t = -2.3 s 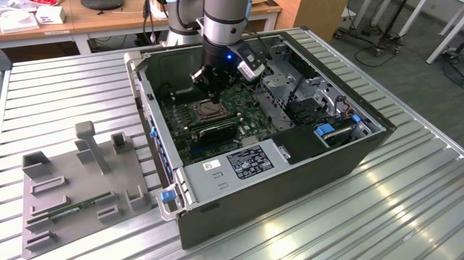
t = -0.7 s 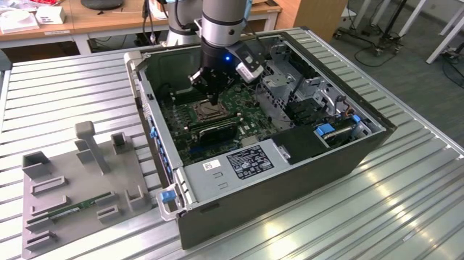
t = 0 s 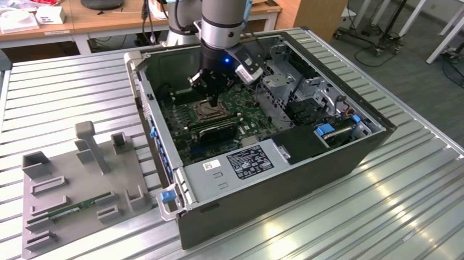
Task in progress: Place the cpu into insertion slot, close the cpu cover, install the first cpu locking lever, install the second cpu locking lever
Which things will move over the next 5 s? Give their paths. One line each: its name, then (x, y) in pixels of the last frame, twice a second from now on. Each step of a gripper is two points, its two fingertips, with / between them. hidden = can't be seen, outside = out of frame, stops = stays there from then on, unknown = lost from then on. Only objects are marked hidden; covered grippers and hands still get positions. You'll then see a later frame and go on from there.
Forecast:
gripper: (213, 105)/(213, 105) (213, 106)/(212, 106) (212, 107)/(212, 107) (211, 108)/(211, 108) (209, 109)/(209, 109) (208, 111)/(208, 111) (206, 112)/(206, 112) (206, 113)/(205, 113) (205, 114)/(204, 114) stops

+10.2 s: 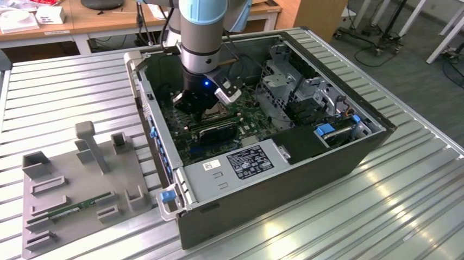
gripper: (198, 120)/(198, 120) (198, 120)/(198, 120) (198, 120)/(198, 120) (198, 118)/(198, 118) (199, 117)/(199, 117) (204, 116)/(204, 116) (209, 114)/(209, 114) (213, 113)/(212, 113) (212, 111)/(212, 111) (211, 110)/(211, 110) (210, 108)/(210, 108)

